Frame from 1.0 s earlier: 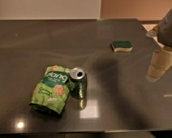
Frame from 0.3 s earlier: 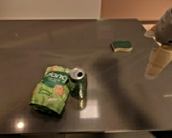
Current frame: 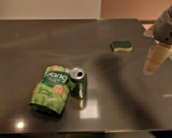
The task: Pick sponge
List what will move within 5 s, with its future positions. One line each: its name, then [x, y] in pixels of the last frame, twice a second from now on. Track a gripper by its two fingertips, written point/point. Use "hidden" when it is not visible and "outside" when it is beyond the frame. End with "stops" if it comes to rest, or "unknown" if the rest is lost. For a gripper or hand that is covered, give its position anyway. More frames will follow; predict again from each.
robot gripper: [148, 73]/[145, 34] [146, 66]/[145, 31] [144, 61]/[144, 29] [139, 58]/[141, 30] [132, 55]/[136, 31] [128, 55]/[132, 33] [126, 56]/[130, 34] [125, 56]/[129, 36] [124, 56]/[128, 37] [123, 54]/[127, 40] [123, 51]/[125, 42]

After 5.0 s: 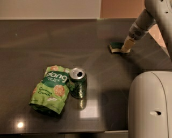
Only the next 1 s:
green and yellow sponge: [120, 47] [118, 44] [116, 38]
robot gripper: [123, 51]/[125, 42] [121, 47]/[124, 38] [120, 42]/[122, 32]

